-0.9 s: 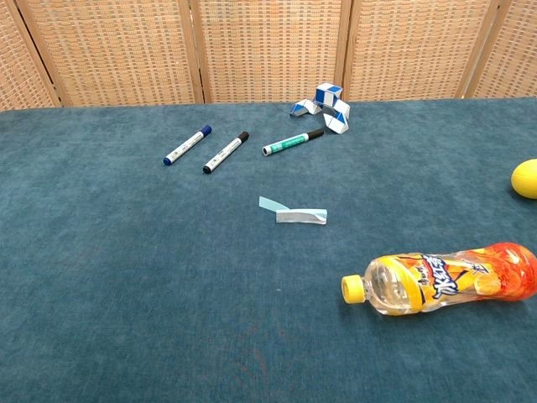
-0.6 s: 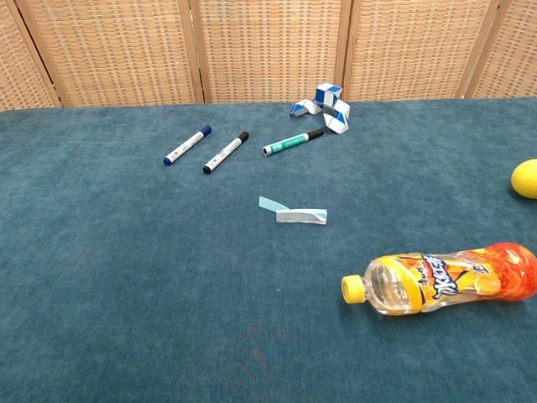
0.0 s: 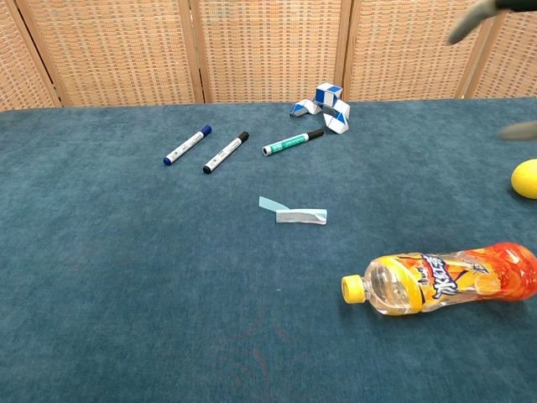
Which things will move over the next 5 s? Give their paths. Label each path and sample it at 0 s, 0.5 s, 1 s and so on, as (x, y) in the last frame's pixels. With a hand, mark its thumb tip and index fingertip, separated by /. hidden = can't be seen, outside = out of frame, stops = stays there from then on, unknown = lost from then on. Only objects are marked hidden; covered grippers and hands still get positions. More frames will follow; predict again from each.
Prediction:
narrow sticky note pad: (301, 217) (301, 217) (301, 217) (301, 217) (301, 216) (302, 213) (294, 193) (282, 165) (274, 155) (272, 163) (271, 168)
light blue sticky note: (274, 205) (274, 205) (274, 205) (274, 205) (274, 205) (276, 204) (264, 188) (247, 161) (242, 147) (238, 157) (239, 160)
left robot hand: outside outside outside outside outside outside outside (24, 168)/(63, 55) (134, 165)/(169, 100) (196, 167)/(214, 124) (231, 161)/(237, 139)
right robot hand: (502, 133)/(451, 41) (354, 163)/(319, 115) (319, 207)/(303, 179) (313, 218)/(304, 200) (305, 220)/(301, 208) (307, 215)/(304, 206) (299, 192)/(295, 186) (285, 163)/(280, 158) (280, 153)/(277, 148) (277, 159)/(273, 155) (275, 164)/(273, 160)

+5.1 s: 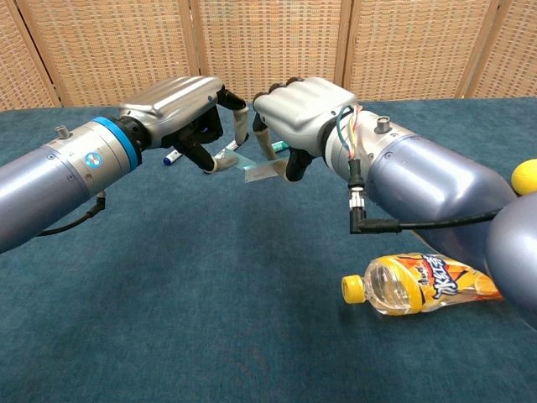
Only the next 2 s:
narrow sticky note pad: (271, 169) (276, 165) (277, 165) (285, 163) (291, 169)
light blue sticky note: (240, 160) (248, 156) (248, 159) (243, 160) (154, 161)
left robot hand: (237, 160)/(240, 142) (248, 165)/(249, 150) (250, 160)/(248, 154) (238, 161)/(236, 157) (156, 165)/(166, 132)
right robot hand: (275, 165)/(274, 160) (279, 161)/(277, 156) (281, 160)/(279, 155) (289, 158)/(287, 153) (300, 164)/(286, 143)

